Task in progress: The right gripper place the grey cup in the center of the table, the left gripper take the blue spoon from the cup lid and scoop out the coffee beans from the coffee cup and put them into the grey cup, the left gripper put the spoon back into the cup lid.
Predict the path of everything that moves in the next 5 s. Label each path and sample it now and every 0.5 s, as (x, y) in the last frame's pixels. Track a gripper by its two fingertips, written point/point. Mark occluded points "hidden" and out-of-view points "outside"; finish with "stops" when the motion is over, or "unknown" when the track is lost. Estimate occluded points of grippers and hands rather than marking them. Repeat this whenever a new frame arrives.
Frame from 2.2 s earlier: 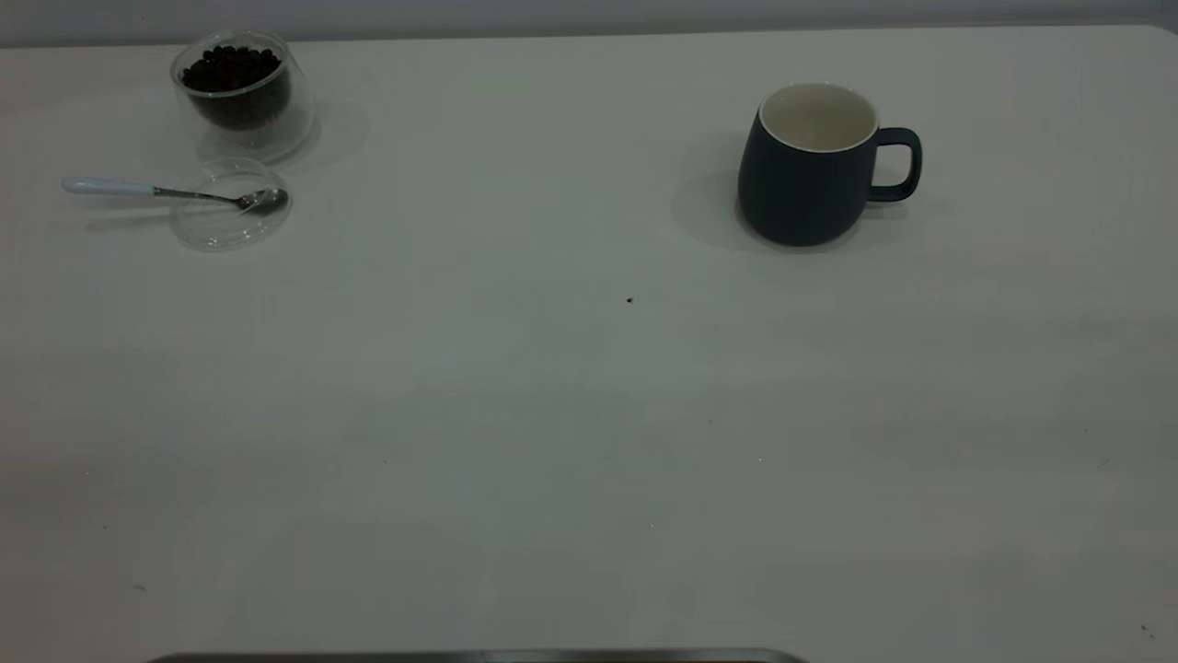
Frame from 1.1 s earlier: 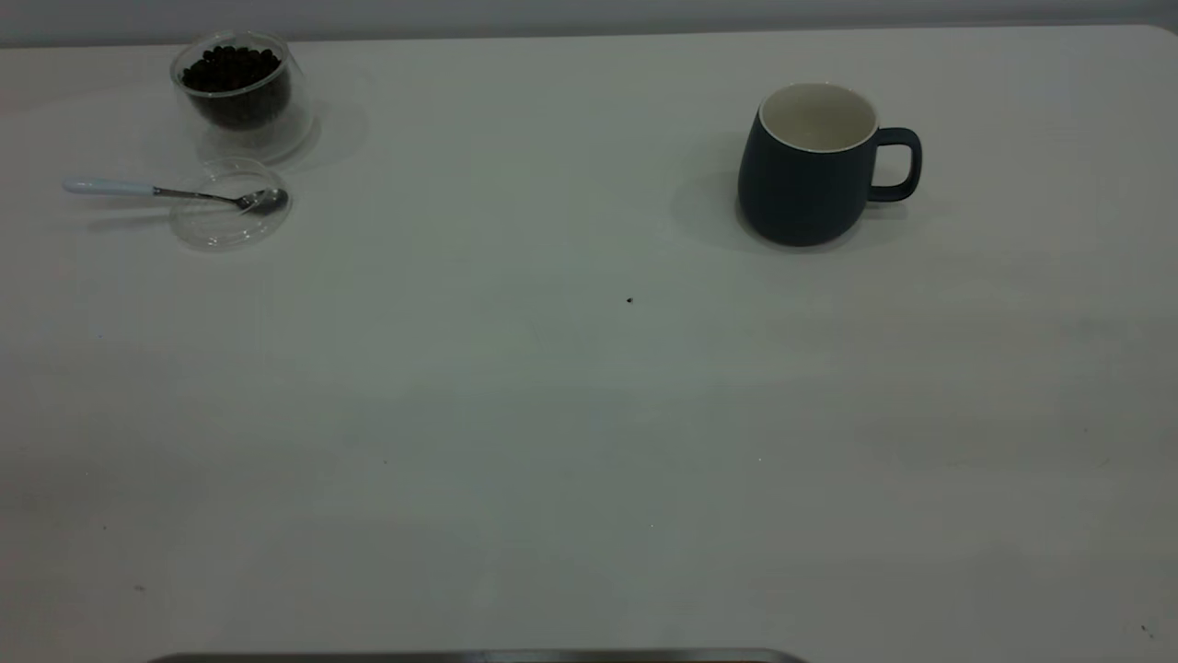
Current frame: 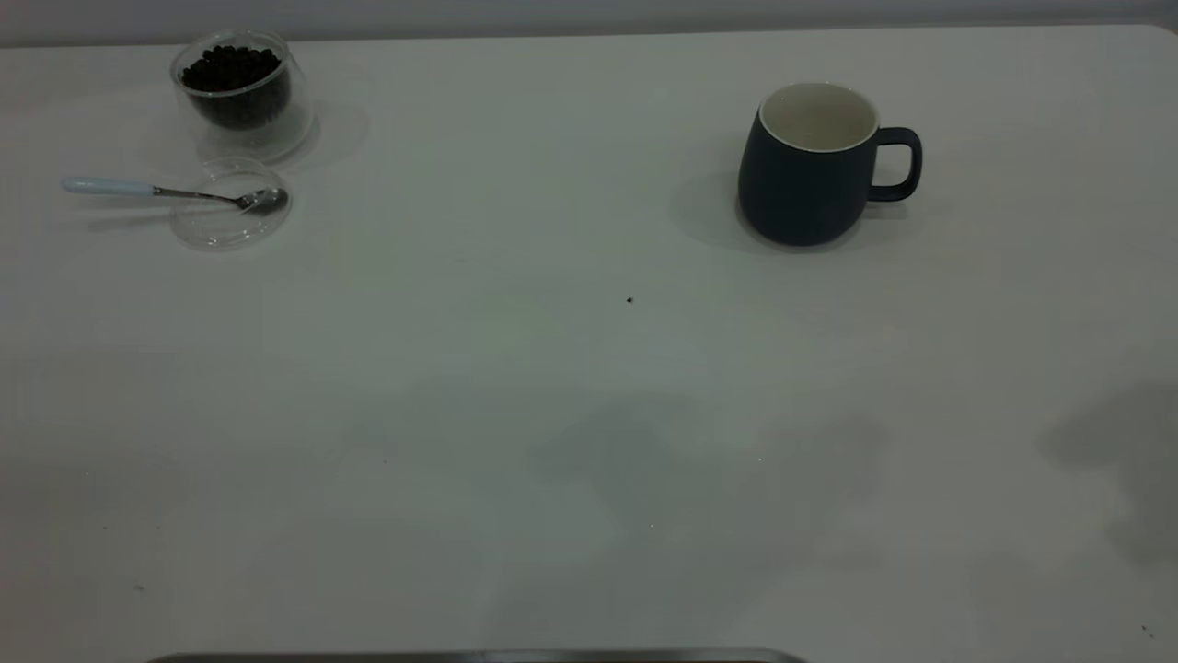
dark grey mug: (819, 164) (819, 164) (819, 164) (804, 166) (726, 174) (672, 179) (648, 181) (623, 182) stops
robot's right gripper: outside outside (995, 116)/(1013, 69) (900, 146)/(907, 99) (806, 168)/(813, 120) (627, 173)/(636, 122) (553, 118)/(570, 65) outside outside outside outside

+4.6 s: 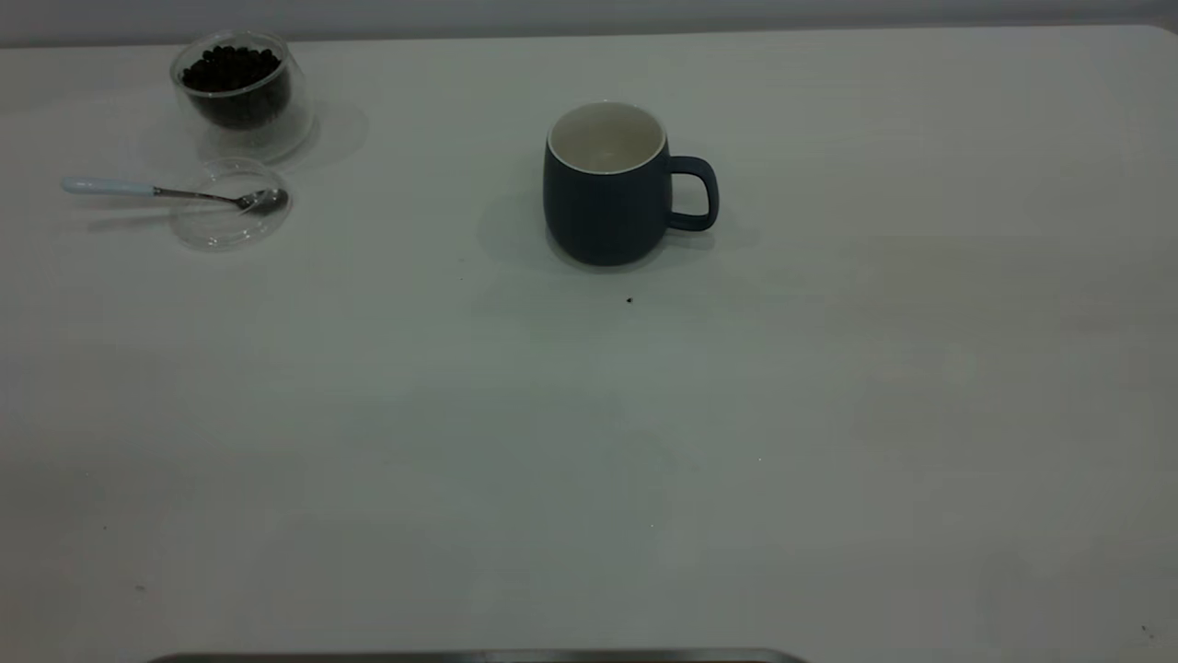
robot's left gripper: outside outside outside outside outside outside outside outside outside outside outside/(36, 108)

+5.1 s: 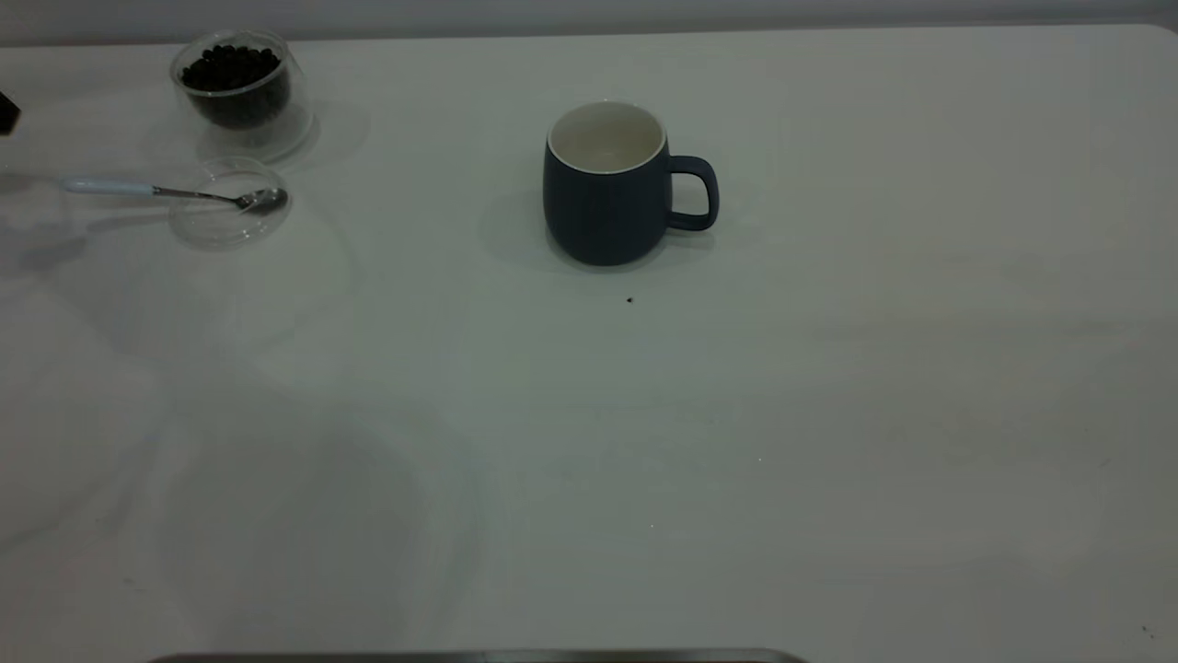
blue-handled spoon: (177, 192) (177, 192) (177, 192) (177, 191) (181, 187) (183, 172) (166, 157) (149, 128) (171, 62) (123, 2) (141, 15)
clear cup lid: (230, 204) (230, 204) (230, 204) (231, 204) (237, 205) (244, 210) (241, 208) (237, 204) (260, 204) stops
robot's left gripper: (13, 158)/(51, 124) (65, 202)/(99, 171) (123, 209)/(148, 173) (132, 212)/(155, 175) (139, 199)/(152, 178) (145, 182)/(152, 168) (123, 152)/(130, 141) (110, 113)/(117, 100) (141, 29)/(149, 17) outside outside

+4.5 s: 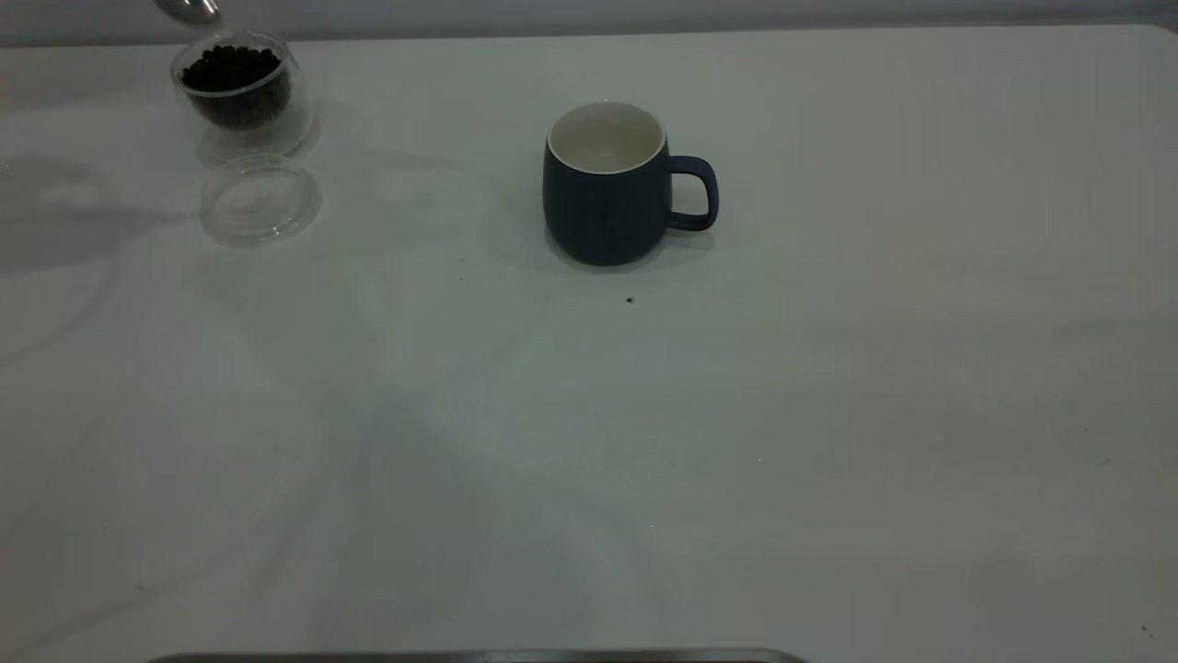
blue-handled spoon: (121, 0) (142, 16) (162, 32) (169, 45) (158, 54) (148, 64) (139, 68) (135, 59) (132, 42) (132, 26) (211, 26)
spoonful of coffee beans: (232, 72) (232, 72) (232, 72) (232, 72) (232, 72) (232, 72) (232, 72) (232, 64) (233, 45) (237, 28) (314, 31)
robot's left gripper: outside outside (86, 27)/(93, 17) (122, 56)/(129, 47) (129, 96)/(135, 84) (130, 90)/(135, 77) (85, 92)/(89, 77) (92, 89)/(95, 74) (83, 69)/(85, 54) (80, 60)/(81, 44) (139, 57)/(140, 42)

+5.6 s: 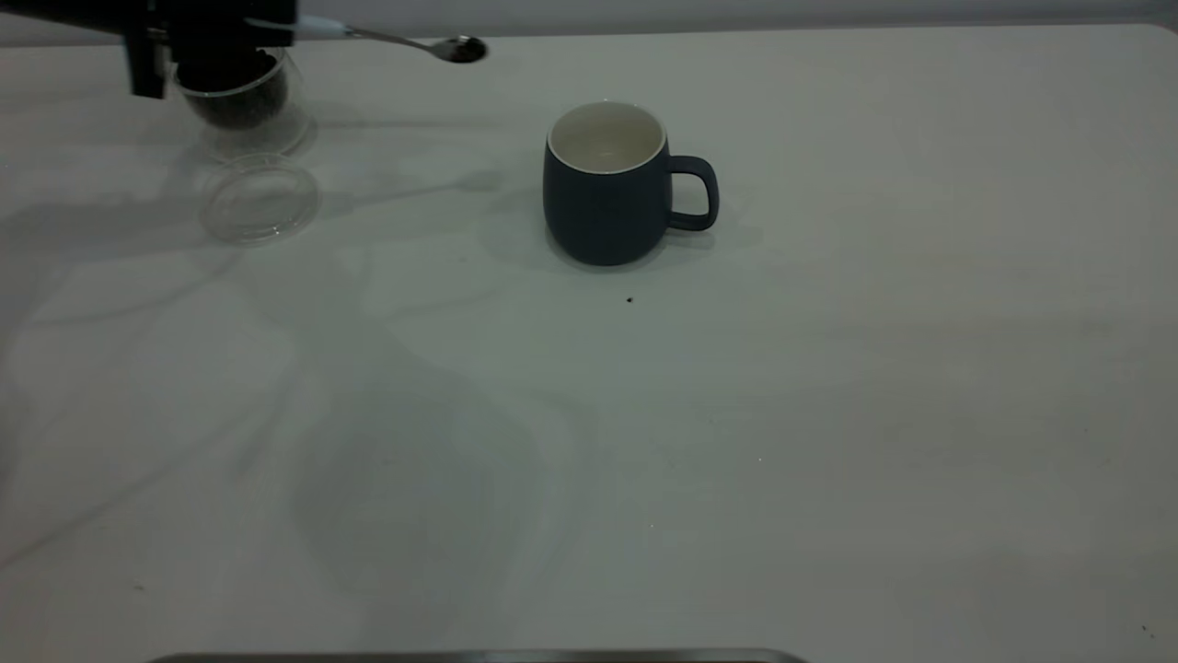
blue-handled spoon: (368, 35) (467, 53) (519, 67) (519, 71) (492, 65) (336, 16) (142, 83) (101, 141) (136, 171) (175, 181) (195, 194)
spoonful of coffee beans: (469, 50) (570, 75) (617, 93) hidden hidden hidden hidden hidden hidden hidden hidden
robot's left gripper: (316, 61)/(320, 45) (423, 74)/(428, 59) (481, 86)/(487, 72) (474, 86)/(480, 79) (471, 84)/(477, 81) (295, 12)/outside (61, 123)/(63, 108) (34, 177)/(39, 162) (89, 219)/(92, 205) (127, 237)/(131, 223) (161, 258)/(166, 241)

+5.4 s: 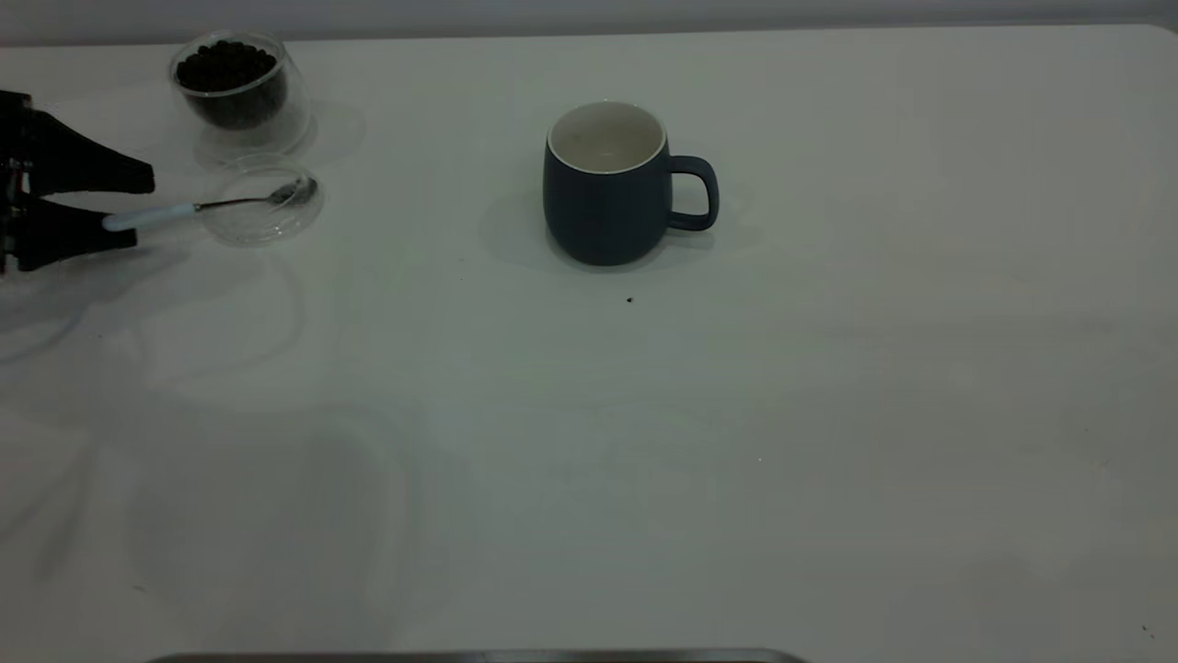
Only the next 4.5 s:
robot's left gripper: (150, 272)/(174, 219) outside outside outside outside outside outside outside stops

